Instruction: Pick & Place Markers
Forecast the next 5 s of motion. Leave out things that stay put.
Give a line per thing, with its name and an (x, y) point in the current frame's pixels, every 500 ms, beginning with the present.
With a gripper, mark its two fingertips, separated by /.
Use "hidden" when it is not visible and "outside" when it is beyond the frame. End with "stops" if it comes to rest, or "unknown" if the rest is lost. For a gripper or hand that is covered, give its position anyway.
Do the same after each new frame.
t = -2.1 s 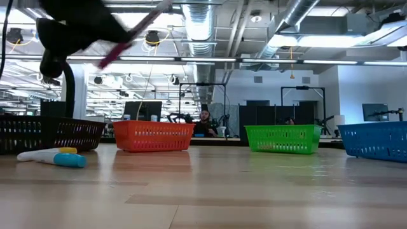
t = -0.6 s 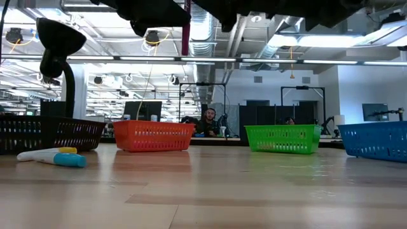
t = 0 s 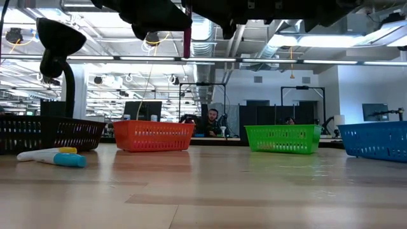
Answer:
pink-capped marker: (188, 23) (198, 53) (294, 66) (382, 102) hidden hidden hidden hidden hidden hidden hidden
teal-capped marker: (60, 159) (60, 159) (60, 159) (60, 159) (60, 159) (60, 159) (60, 159) (60, 159) (90, 124) (165, 35) (185, 5)
blue plastic basket: (383, 141) (383, 141) (383, 141) (383, 141) (383, 141) (380, 141) (370, 141) stops
robot's left gripper: (190, 26)/(191, 23) (190, 29)/(191, 24) (193, 35)/(195, 31) (194, 42)/(197, 39) (196, 41)/(197, 36) (196, 40)/(198, 34) (179, 17)/(173, 6) (94, 105)/(77, 100) (74, 168)/(52, 171) (172, 46)/(171, 45) outside
robot's right gripper: (182, 0)/(182, 2) (187, 20)/(188, 22) (286, 38)/(286, 39) (368, 91)/(369, 91) (386, 115)/(393, 113) (390, 117)/(397, 116) (350, 108)/(355, 110) (295, 57)/(299, 64) (286, 50)/(289, 57) (247, 40)/(250, 45) (186, 26)/(192, 32)

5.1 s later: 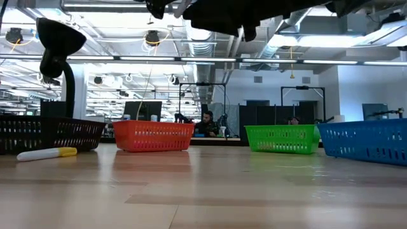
teal-capped marker: (186, 2) (186, 1) (185, 2) (184, 3) (193, 10) (244, 13) hidden hidden hidden hidden hidden
robot's left gripper: outside outside outside outside outside (204, 6)/outside (205, 5)/outside (205, 5)/outside (205, 5)/outside (154, 45)/(153, 29) (38, 104)/(45, 92)
robot's right gripper: (184, 18)/(190, 25) (181, 28)/(186, 34) (175, 4)/(182, 20) (177, 6)/(179, 13) (180, 18)/(181, 21) (223, 14)/(224, 16) (280, 109)/(282, 108) (289, 141)/(292, 139) (272, 125)/(278, 121) (248, 77)/(252, 73) (255, 68)/(258, 61)

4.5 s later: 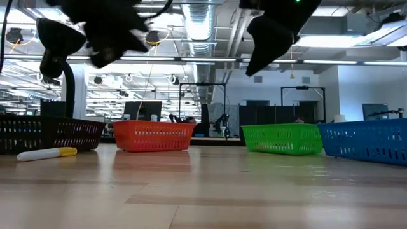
yellow-capped marker: (47, 154) (47, 154) (50, 154) (68, 153) (78, 152) (59, 153) (43, 155) (45, 156) (45, 156) (41, 154) (70, 137)
robot's left gripper: (154, 45)/(153, 29) (38, 104)/(45, 92) (41, 133)/(50, 129) (25, 160)/(35, 158) (112, 112)/(109, 108) (107, 145)/(102, 143) (99, 158)/(97, 158) (86, 125)/(86, 115) (63, 154)/(64, 150) (63, 163)/(63, 162) (85, 142)/(85, 141)
robot's right gripper: (248, 77)/(252, 73) (255, 68)/(258, 61) (255, 77)/(259, 71) (257, 77)/(260, 71) (257, 77)/(260, 72) (257, 77)/(260, 72) (256, 77)/(260, 72) (256, 77)/(260, 72) (255, 77)/(258, 72) (254, 77)/(258, 71) (251, 75)/(255, 70)

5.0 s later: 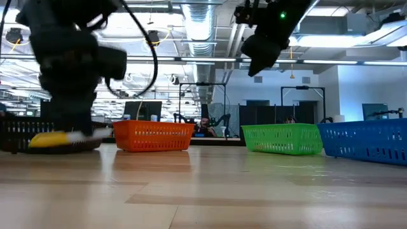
yellow-capped marker: (70, 137) (136, 67) (168, 33) (184, 16) (192, 7) (193, 4) (192, 4) (204, 9) (259, 31) hidden hidden
robot's left gripper: (85, 142)/(85, 141) (146, 67)/(146, 66) (176, 25)/(176, 23) outside outside outside outside outside outside (200, 0)/outside (201, 5)/outside
robot's right gripper: (251, 75)/(255, 70) (258, 39)/(260, 34) (289, 18)/(285, 22) (257, 10)/(254, 20) (198, 8)/(198, 21) (182, 3)/(182, 16) (182, 10)/(182, 12) (186, 8)/(186, 11) (250, 44)/(251, 44) (284, 114)/(285, 113) (285, 130)/(288, 128)

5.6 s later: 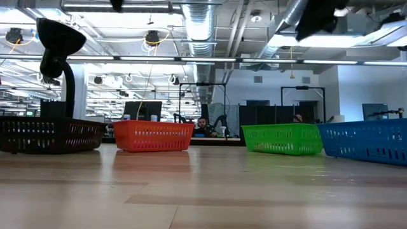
robot's left gripper: outside outside outside outside (100, 5)/outside outside outside (103, 12)/(100, 4) (108, 28)/(105, 20) (116, 59)/(113, 53) (118, 41)/(115, 34)
robot's right gripper: (296, 37)/(296, 44) (293, 3)/(290, 14) outside outside outside outside outside/(348, 5) outside/(336, 10) (329, 24)/(323, 35) (324, 42)/(318, 51) (324, 49)/(318, 58)

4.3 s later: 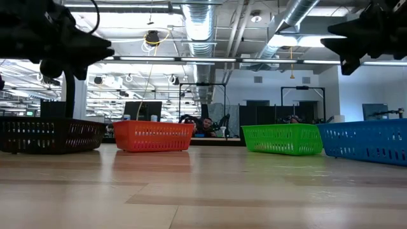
robot's left gripper: (113, 50)/(110, 44) (118, 58)/(115, 51) (115, 39)/(113, 32) (117, 44)/(115, 37) (117, 44)/(115, 37) (109, 24)/(106, 16) (101, 10)/(97, 0) (101, 9)/(97, 0) (103, 15)/(99, 6) (112, 41)/(110, 34) (105, 23)/(102, 15)
robot's right gripper: (326, 32)/(320, 42) (324, 47)/(318, 56) stops

